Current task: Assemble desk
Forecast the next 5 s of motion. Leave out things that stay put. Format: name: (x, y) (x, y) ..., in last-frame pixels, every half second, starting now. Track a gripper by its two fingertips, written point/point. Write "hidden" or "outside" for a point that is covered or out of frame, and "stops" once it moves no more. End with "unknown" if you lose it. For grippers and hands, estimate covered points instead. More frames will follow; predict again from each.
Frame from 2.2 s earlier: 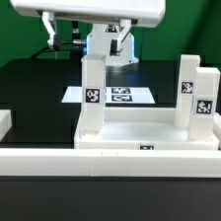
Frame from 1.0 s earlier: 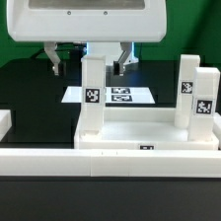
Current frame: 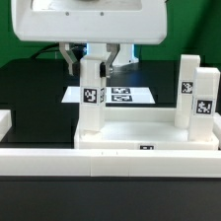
white desk leg: (92, 96) (98, 97) (101, 98) (98, 100) (98, 100) (98, 100) (98, 100) (97, 100) (96, 100) stops
gripper: (80, 74)/(100, 74) (85, 74)/(100, 76) (90, 74)/(98, 77) (84, 72)/(104, 79) (79, 75)/(117, 79) (79, 77)/(125, 78) (78, 79)/(124, 77) (79, 79)/(107, 77) (83, 79)/(103, 77) (83, 79)/(104, 79) (86, 78)/(103, 80)

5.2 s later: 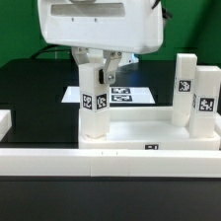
white desk leg: (95, 100) (96, 101) (97, 101) (97, 101) (97, 101) (97, 101) (97, 101) (97, 101) (94, 101) (99, 101) (100, 102)
gripper: (87, 78)/(103, 81) (94, 78)/(102, 82) (94, 78)/(102, 83) (84, 77)/(114, 84) (77, 81)/(120, 84) (72, 84)/(118, 84) (75, 84)/(114, 83) (84, 84)/(105, 84) (84, 83)/(104, 85) (93, 83)/(107, 86) (96, 83)/(104, 87)

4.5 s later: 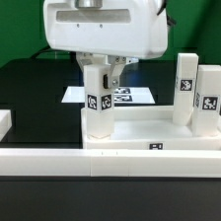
gripper: (93, 83)/(107, 86) (96, 83)/(104, 87) (91, 81)/(112, 88) (84, 82)/(123, 87) (79, 85)/(124, 86) (75, 86)/(121, 84) (88, 86)/(108, 85) (88, 86)/(108, 86) (89, 85)/(106, 87) (96, 85)/(106, 88) (99, 85)/(106, 89)

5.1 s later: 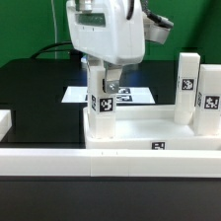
white desk leg: (103, 103) (103, 103) (103, 103) (103, 103) (102, 103) (99, 102) (96, 102) stops
gripper: (98, 84)/(108, 90) (88, 84)/(121, 90) (82, 88)/(127, 90) (80, 89)/(126, 89) (85, 89)/(117, 88) (91, 89)/(111, 88) (85, 88)/(105, 89) (88, 86)/(101, 88) (91, 85)/(96, 89) (86, 82)/(104, 89) (79, 82)/(116, 86)

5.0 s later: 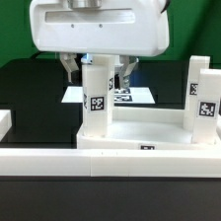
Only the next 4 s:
white desk leg: (95, 102) (95, 102) (95, 102) (94, 102) (91, 101) (89, 100) stops
white desk top: (150, 133) (150, 133) (148, 133) (148, 133) (147, 133) (145, 133) stops
gripper: (79, 82)/(116, 86) (74, 85)/(120, 86) (72, 88)/(112, 87) (82, 88)/(102, 88) (80, 87)/(100, 88) (78, 85)/(95, 88) (77, 85)/(94, 88) (64, 59)/(102, 63) (64, 60)/(102, 64)

